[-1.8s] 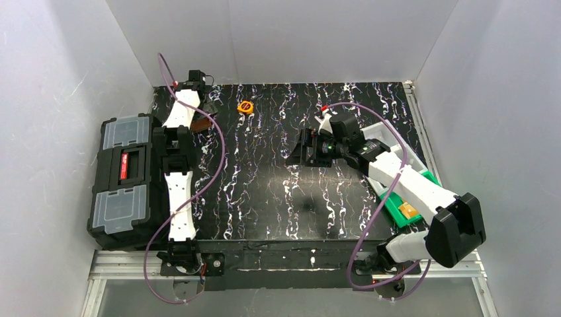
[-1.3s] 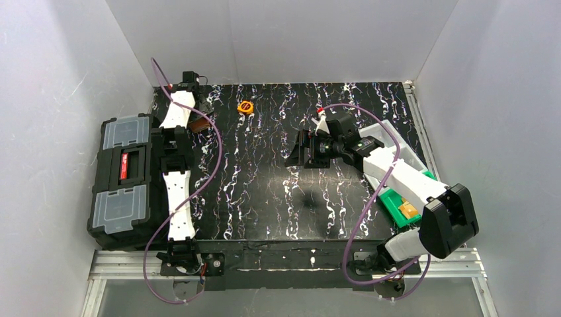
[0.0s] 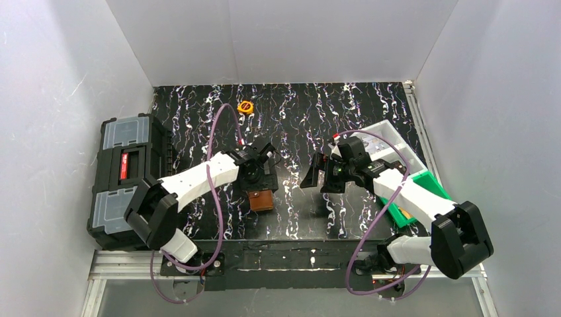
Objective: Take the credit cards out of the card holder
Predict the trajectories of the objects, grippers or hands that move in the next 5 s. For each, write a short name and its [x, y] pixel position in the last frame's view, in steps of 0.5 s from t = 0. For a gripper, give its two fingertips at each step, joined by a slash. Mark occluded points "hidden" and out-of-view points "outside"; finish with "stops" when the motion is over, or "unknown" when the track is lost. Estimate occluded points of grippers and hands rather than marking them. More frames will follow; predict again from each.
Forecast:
brown leather card holder: [260, 201] [263, 200] [267, 199] [271, 198] [275, 195] [277, 195] [275, 195] [274, 195] [274, 195] [277, 195] [279, 196]
robot's left gripper: [247, 194]/[272, 192] [246, 192]/[259, 193] [254, 195]/[260, 196] [256, 196]/[256, 196] [262, 188]/[262, 188] [268, 188]/[268, 188] [272, 182]/[272, 182] [251, 187]/[251, 187] [238, 198]/[238, 198] [246, 196]/[246, 196] [248, 195]/[248, 195]
robot's right gripper: [301, 185]/[320, 190] [298, 186]/[316, 193] [295, 188]/[313, 196] [288, 188]/[306, 195] [275, 190]/[294, 195] [279, 190]/[299, 194] [282, 184]/[303, 189] [286, 188]/[306, 193] [285, 191]/[305, 195] [283, 187]/[299, 191] [280, 186]/[291, 188]

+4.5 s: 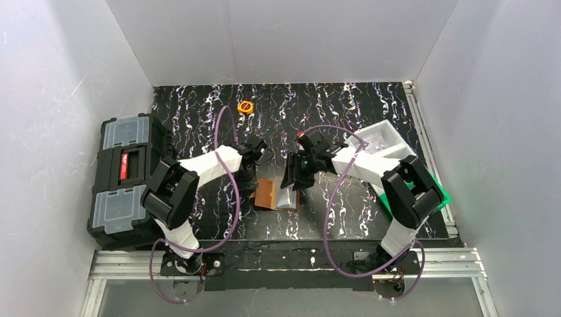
robot's left gripper: [248, 195]/[248, 195] [247, 193]/[252, 193] [241, 185]/[253, 185] [252, 186]/[262, 186] [276, 184]/[280, 184] [261, 182]/[266, 182] [260, 193]/[263, 194] [268, 194]/[270, 194] [271, 194]/[273, 194] [266, 195]/[269, 195] [259, 202]/[260, 202]
robot's right gripper: [281, 187]/[292, 189] [277, 183]/[284, 185] [261, 184]/[274, 187] [256, 187]/[272, 192] [257, 182]/[273, 189] [255, 179]/[272, 187] [246, 183]/[262, 192] [247, 186]/[263, 195] [248, 186]/[264, 194] [249, 184]/[266, 193] [260, 172]/[276, 181]

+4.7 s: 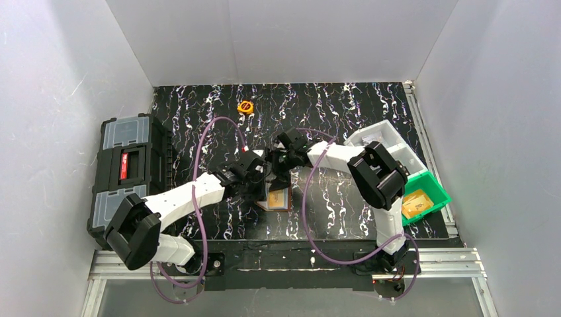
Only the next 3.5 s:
robot's left gripper: [263, 198]/[266, 199] [259, 201]/[260, 201] [262, 190]/[264, 190] [259, 192]/[260, 192] [276, 201]/[276, 201] [278, 194]/[281, 194] [272, 195]/[272, 195] [273, 196]/[273, 196]
robot's right gripper: [252, 181]/[268, 190] [263, 175]/[278, 183] [275, 189]/[288, 195] [277, 192]/[289, 196] [287, 190]/[292, 191] [287, 181]/[288, 181] [287, 181]/[289, 181] [293, 184]/[305, 184]

